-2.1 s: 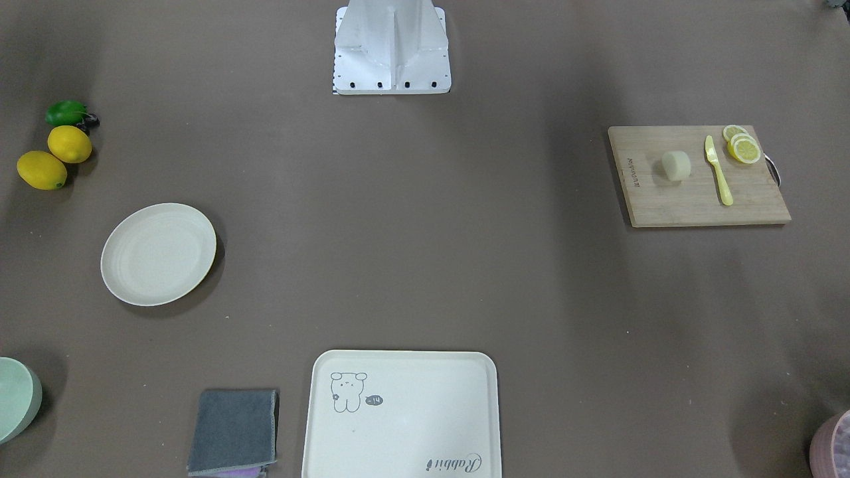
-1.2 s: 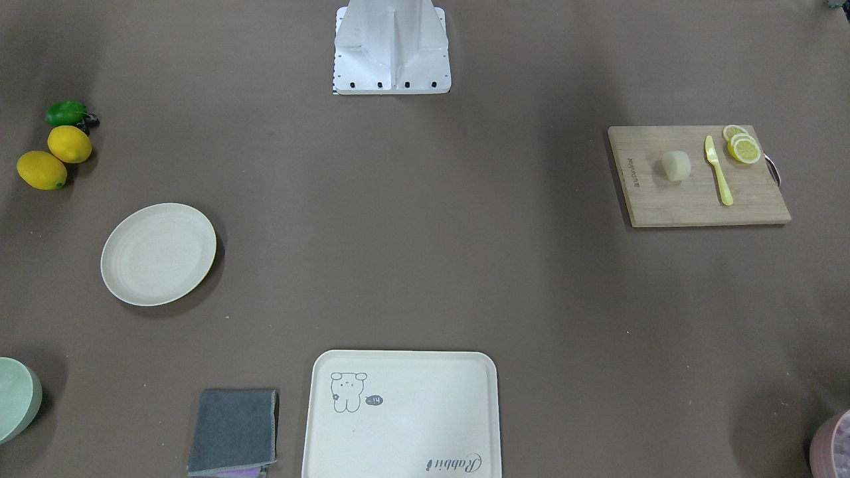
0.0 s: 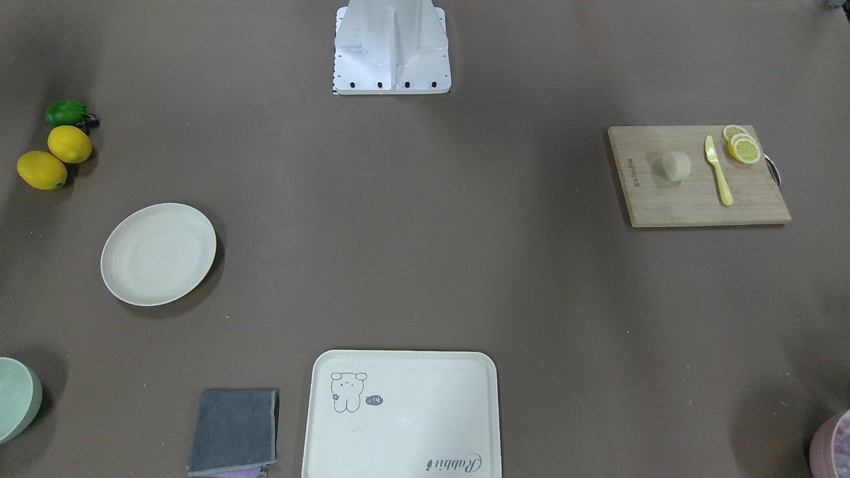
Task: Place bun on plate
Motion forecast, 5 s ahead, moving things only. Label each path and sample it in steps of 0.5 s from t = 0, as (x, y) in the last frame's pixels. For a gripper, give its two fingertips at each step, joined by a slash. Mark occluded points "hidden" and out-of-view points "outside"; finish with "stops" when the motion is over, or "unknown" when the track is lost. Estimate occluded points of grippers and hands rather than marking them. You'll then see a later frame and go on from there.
round cream plate: (158, 254) (158, 254) (158, 254) (158, 254) (163, 253) (194, 252) (226, 251) (287, 240) (349, 228) (411, 216) (416, 216)
robot's left gripper: outside outside/(843, 133) outside/(828, 134) outside/(826, 135) outside/(824, 135) outside/(824, 135) outside/(824, 135) outside/(823, 137) outside/(818, 141) outside/(813, 142) (804, 173)/(757, 153)
robot's right gripper: outside outside (32, 216)/outside (108, 244)/(69, 243) (130, 242)/(106, 240) (131, 237)/(127, 237) (177, 236)/(175, 235) (276, 220)/(275, 220) (360, 194)/(358, 194) (371, 186)/(356, 181) (336, 188)/(295, 174)

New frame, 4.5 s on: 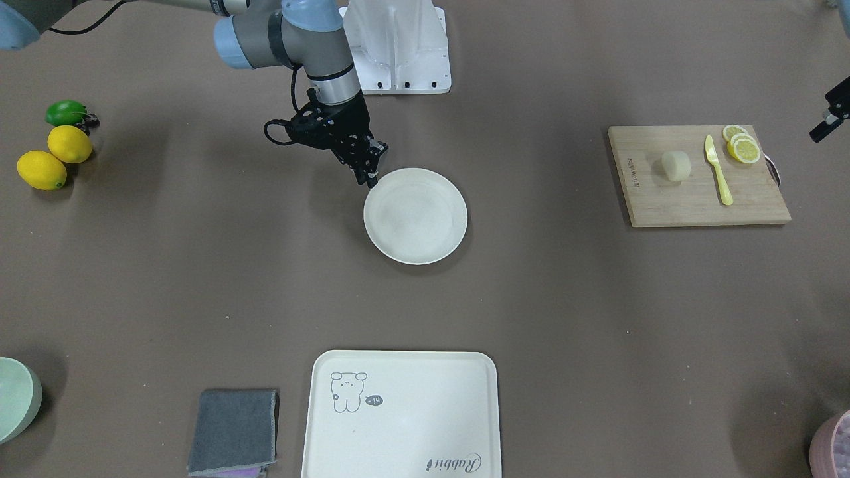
pale steamed bun: (676, 166) (676, 166) (676, 166) (676, 166) (676, 166) (676, 166) (664, 168) (611, 176) (558, 184) (463, 193) (423, 206)
robot's left gripper: outside/(812, 142) (797, 174)/(751, 154) (728, 168)/(686, 157) (719, 172)/(680, 163) (704, 174)/(672, 166) (695, 174)/(665, 165) (686, 172)/(662, 165) (657, 164)/(653, 163) (575, 184)/(572, 183) (461, 203)/(458, 202) (419, 198)/(406, 194)
robot's right gripper: (371, 186)/(353, 180) (330, 190)/(288, 176) (203, 197)/(152, 187) (113, 198)/(56, 194) (93, 198)/(35, 195) (91, 200)/(34, 196) (89, 201)/(32, 197) (52, 198)/outside outside outside outside

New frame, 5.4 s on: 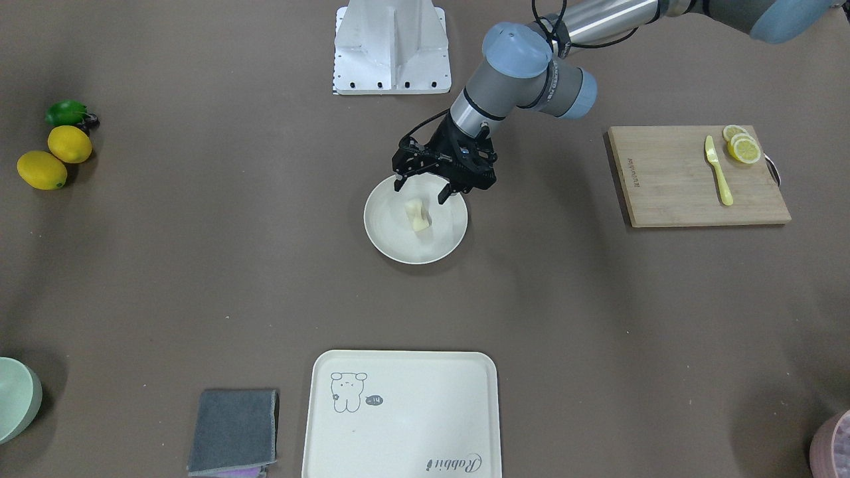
robot's left gripper: (435, 201)/(399, 190) (537, 200)/(489, 188) (750, 214)/(694, 195) outside outside outside outside outside outside stops

